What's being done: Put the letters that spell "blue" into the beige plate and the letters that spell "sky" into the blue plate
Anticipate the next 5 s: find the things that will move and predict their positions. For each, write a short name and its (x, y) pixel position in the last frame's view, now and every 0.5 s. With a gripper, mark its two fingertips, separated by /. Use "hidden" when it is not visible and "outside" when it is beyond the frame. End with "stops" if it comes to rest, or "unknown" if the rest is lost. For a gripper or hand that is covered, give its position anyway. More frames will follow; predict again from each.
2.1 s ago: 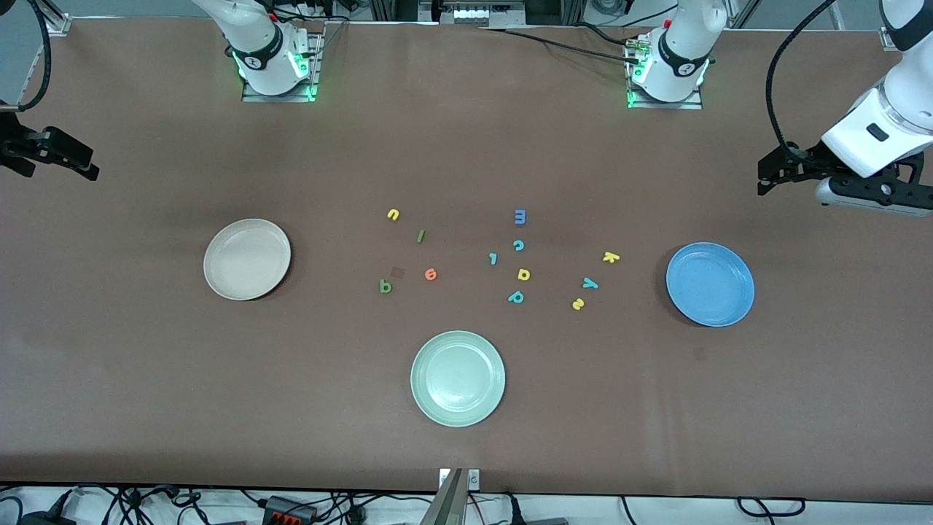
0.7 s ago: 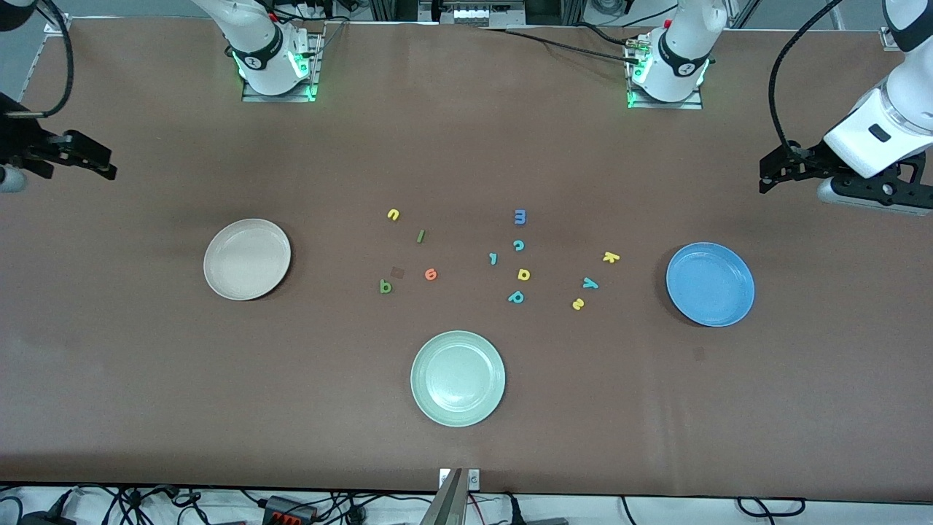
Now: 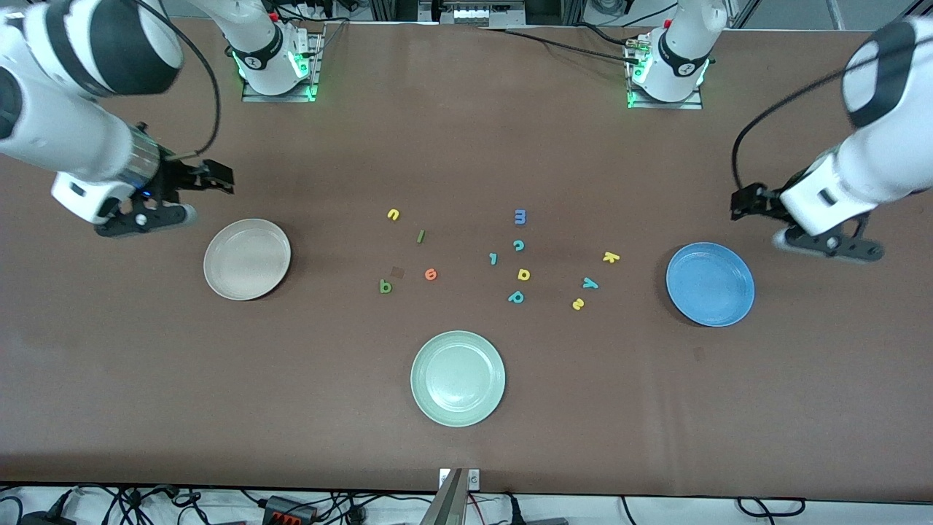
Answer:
yellow letter s: (577, 303) (577, 303) (577, 303) hidden hidden hidden hidden hidden hidden hidden (682, 289)
robot's left gripper: (732, 215)/(783, 223) (657, 261)/(700, 270) (602, 285)/(641, 294) (559, 286)/(597, 294) (562, 297)/(590, 303) (574, 303)/(584, 305) (608, 304)/(619, 306) (680, 283)/(690, 282) (676, 279)/(700, 278) (628, 276)/(667, 275) (579, 279)/(618, 276)
robot's right gripper: (181, 200)/(231, 191) (274, 229)/(317, 223) (345, 217)/(384, 221) (376, 209)/(410, 220) (385, 212)/(413, 224) (383, 214)/(407, 228) (380, 215)/(398, 226) (384, 212)/(401, 223) (389, 214)/(398, 220) (393, 217)/(401, 222) (339, 250)/(348, 254)

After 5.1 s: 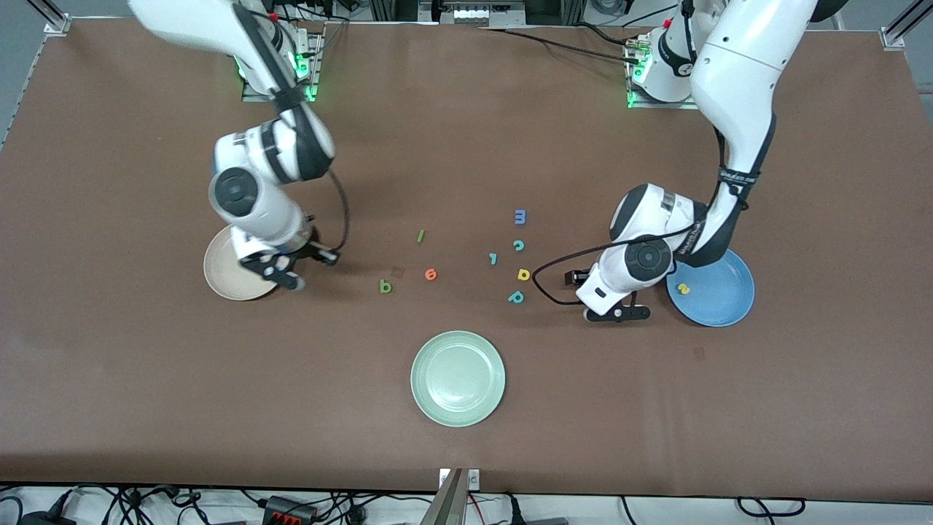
robot's left gripper: (574, 280)/(612, 276) (574, 281)/(599, 278) (580, 283)/(599, 281) (584, 285)/(599, 283) (587, 286)/(601, 284) (613, 274)/(628, 271) (666, 275)/(681, 274) (690, 273)/(714, 274) (644, 259)/(682, 266) (601, 251)/(637, 264) (591, 249)/(624, 261)
robot's right gripper: (319, 257)/(328, 262) (246, 253)/(256, 256) (230, 250)/(250, 255) (290, 245)/(327, 247) (350, 237)/(383, 245) (395, 241)/(416, 248) (408, 233)/(428, 239) (410, 234)/(427, 239) (416, 237)/(421, 239) (362, 251)/(366, 253) (276, 246)/(280, 247)

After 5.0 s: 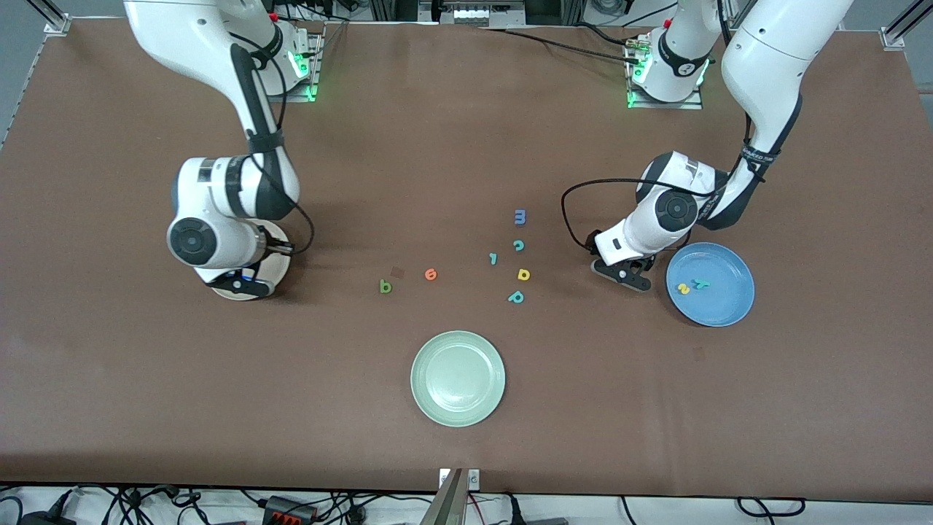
robot's left gripper: (591, 249)/(624, 261) (602, 255)/(616, 261) (618, 254)/(633, 259) (685, 258)/(702, 261) (684, 259)/(722, 267) (688, 256)/(729, 265) (743, 226)/(798, 235) (773, 220)/(832, 227) (769, 219)/(829, 224) (780, 209)/(837, 210) (780, 183)/(837, 183)
robot's right gripper: (273, 245)/(277, 246) (256, 246)/(262, 247) (251, 257)/(281, 261) (332, 261)/(372, 265) (386, 263)/(425, 265) (417, 266)/(449, 265) (415, 272)/(439, 270) (418, 272)/(436, 270) (421, 272)/(434, 271) (422, 273)/(433, 272) (399, 278)/(410, 278)

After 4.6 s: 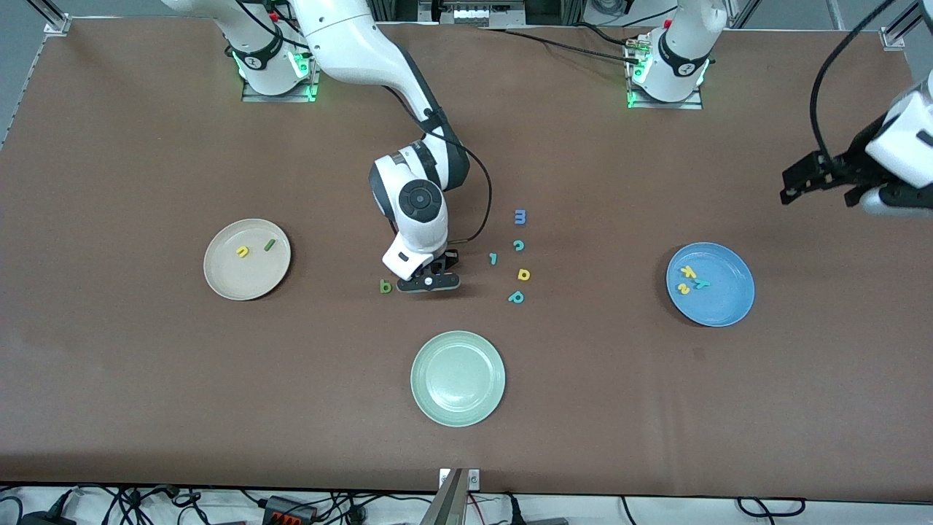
robot's right gripper: (422, 273)/(433, 272) (384, 277)/(395, 277) (291, 259)/(303, 260) (242, 246)/(254, 247) (240, 256)/(266, 256) (302, 283)/(342, 281) (350, 290)/(387, 279) (365, 291)/(392, 282) (369, 292)/(389, 286) stops

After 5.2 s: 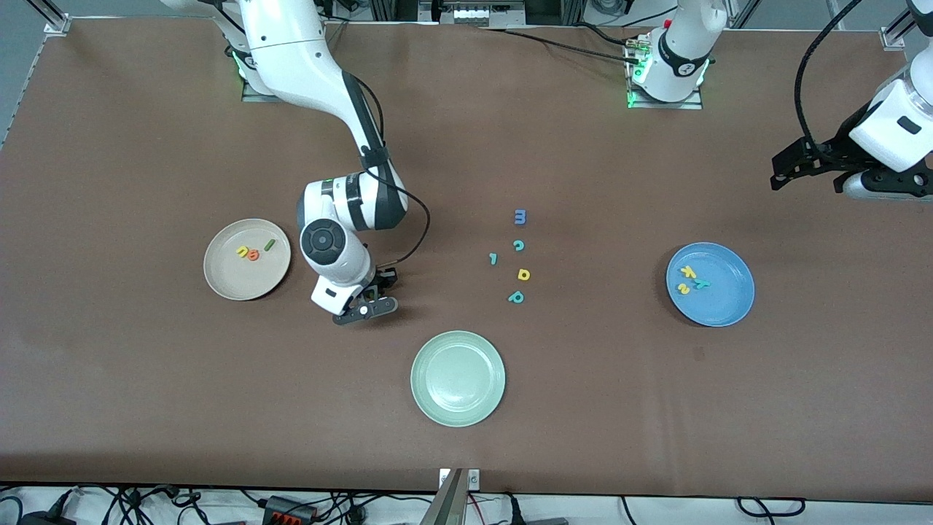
robot's right gripper: (367, 294)/(379, 291) (278, 289)/(290, 286) (232, 258)/(243, 255) (219, 261)/(250, 254) (203, 274)/(245, 264) (213, 281)/(255, 274) (198, 272)/(245, 267) (81, 249)/(136, 249) (24, 224)/(82, 228) (48, 204)/(106, 205) (48, 203)/(106, 204)

